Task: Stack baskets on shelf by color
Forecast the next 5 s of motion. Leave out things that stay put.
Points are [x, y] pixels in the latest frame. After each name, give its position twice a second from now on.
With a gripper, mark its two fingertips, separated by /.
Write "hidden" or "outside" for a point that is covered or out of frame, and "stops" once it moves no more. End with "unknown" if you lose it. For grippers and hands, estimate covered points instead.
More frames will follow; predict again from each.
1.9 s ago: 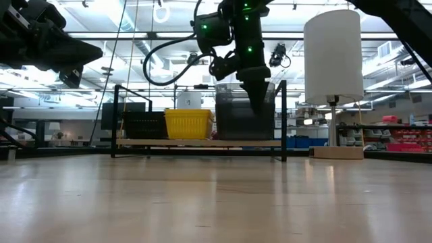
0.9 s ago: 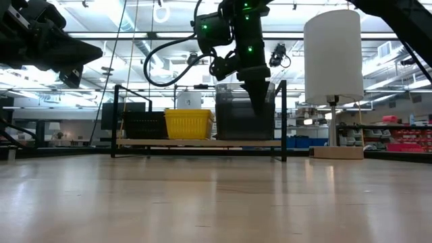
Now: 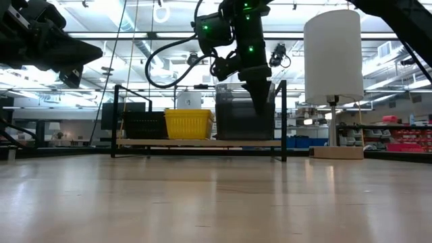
robot's right gripper: [257, 115]/[258, 113] [264, 115]/[264, 112] [268, 97]/[269, 95] [262, 47]/[265, 54] [267, 2]/[270, 17] outside/[294, 11] outside/[317, 5] outside outside outside/[329, 14] outside/[357, 14]

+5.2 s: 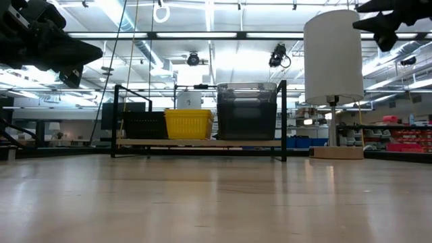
robot's left gripper: [100, 53]/[98, 50] [100, 52]/[98, 50] [100, 52]/[99, 51] [100, 52]/[99, 51] [100, 53]/[98, 51] [100, 52]/[98, 50] [100, 52]/[98, 50] [100, 52]/[98, 50] [100, 52]/[98, 50] [100, 52]/[98, 50] [100, 41]/[99, 39]
robot's right gripper: [357, 9]/[351, 24] [359, 10]/[353, 25] [356, 12]/[350, 27] [353, 12]/[347, 27] [349, 9]/[341, 24] [336, 36]/[332, 46] [330, 51]/[326, 60] stops

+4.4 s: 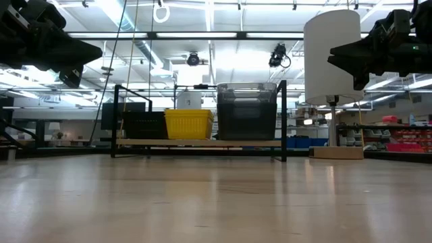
robot's left gripper: [100, 52]/[98, 50] [100, 41]/[99, 38] stops

